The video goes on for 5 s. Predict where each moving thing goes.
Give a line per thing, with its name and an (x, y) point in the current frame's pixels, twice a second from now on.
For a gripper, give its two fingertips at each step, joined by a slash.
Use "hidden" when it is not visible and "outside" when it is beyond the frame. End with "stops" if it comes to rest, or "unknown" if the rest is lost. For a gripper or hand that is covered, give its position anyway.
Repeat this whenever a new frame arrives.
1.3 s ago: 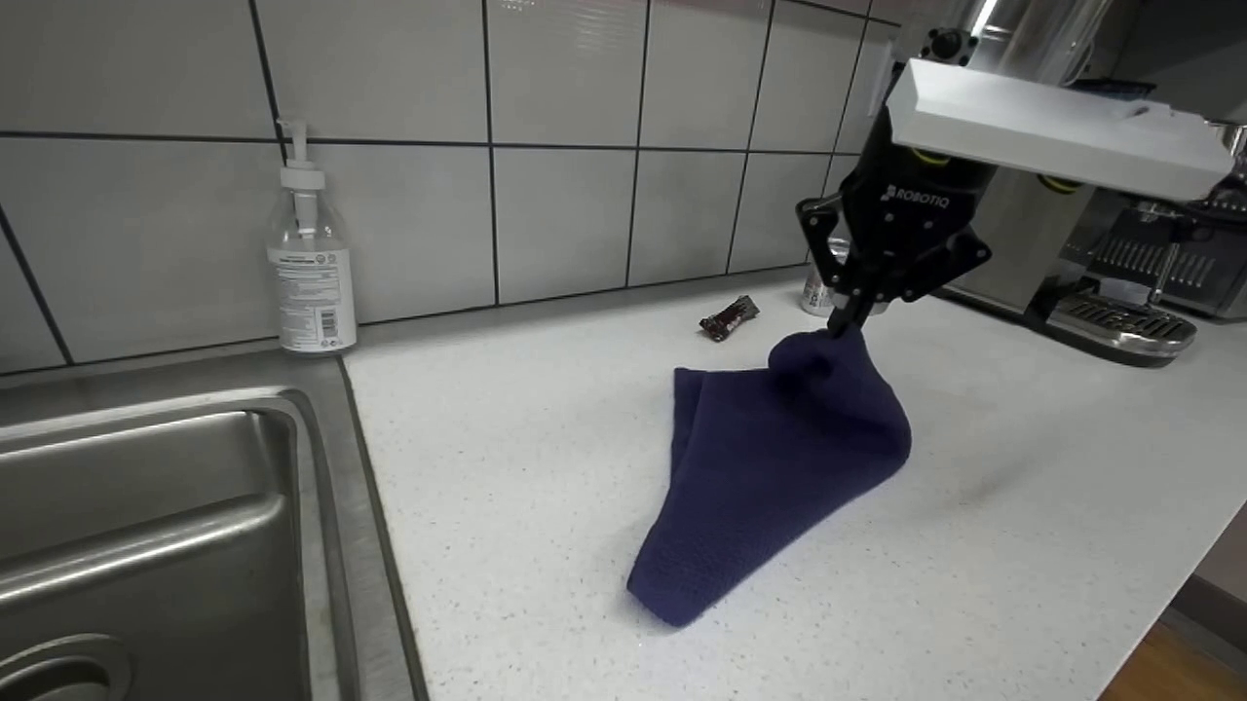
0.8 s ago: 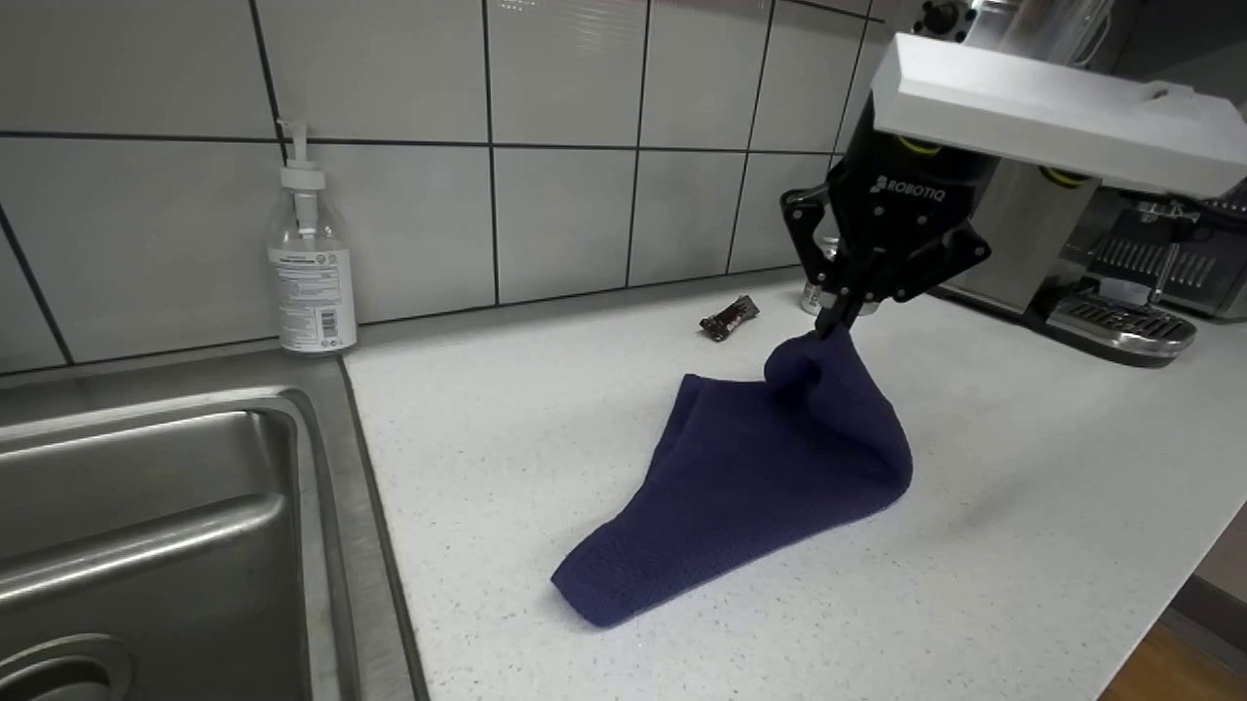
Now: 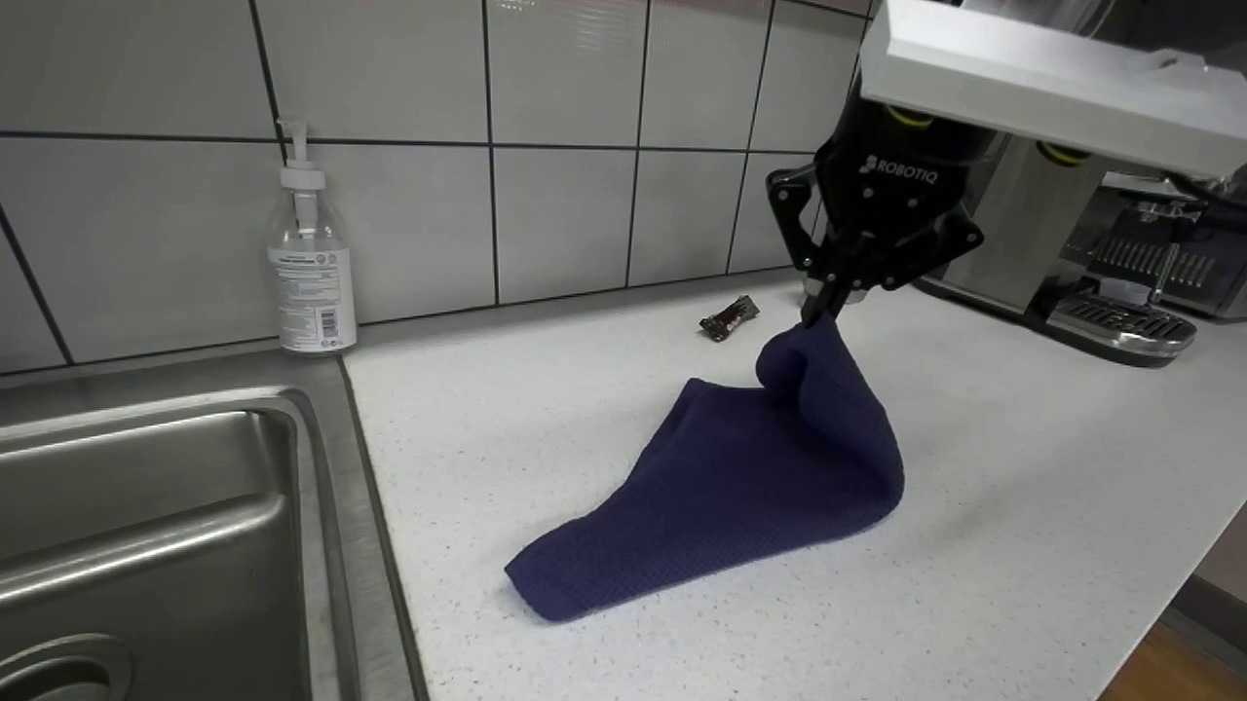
dark blue towel: (735, 477) (730, 471) (727, 463) (721, 454) (715, 454) (708, 472) (701, 491) (698, 503) (696, 512) (691, 525) (686, 537)
gripper: (815, 321)/(809, 320) (811, 295)/(805, 293) (803, 277)/(798, 275) (787, 255)/(781, 254) (769, 258)/(763, 257) (748, 276)/(741, 275) (750, 338)/(743, 337) (743, 382)/(736, 382) (730, 421)/(723, 421) (721, 435)/(706, 436) (750, 428)/(642, 431)

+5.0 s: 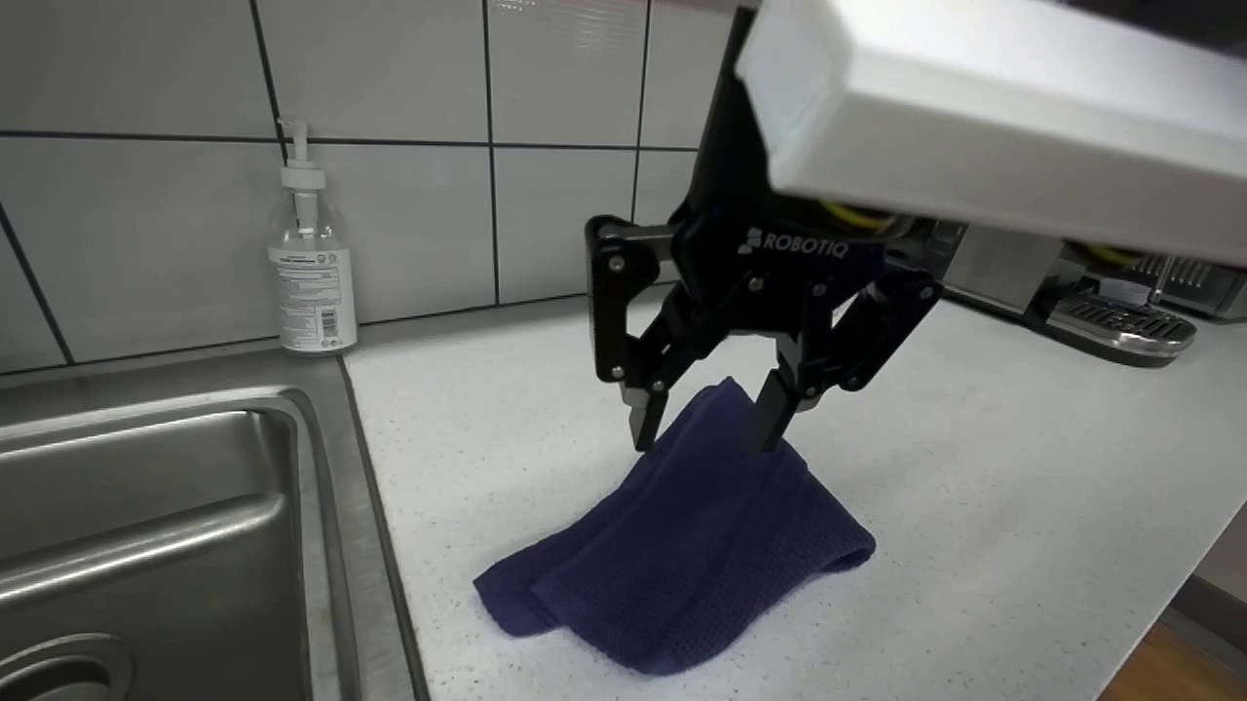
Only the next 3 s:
gripper: (750, 428)/(642, 431) (789, 403)/(640, 401) (828, 383)/(693, 379) (879, 361)/(761, 363) (946, 338)/(843, 344) (1013, 326)/(922, 329) (1063, 321)/(982, 322)

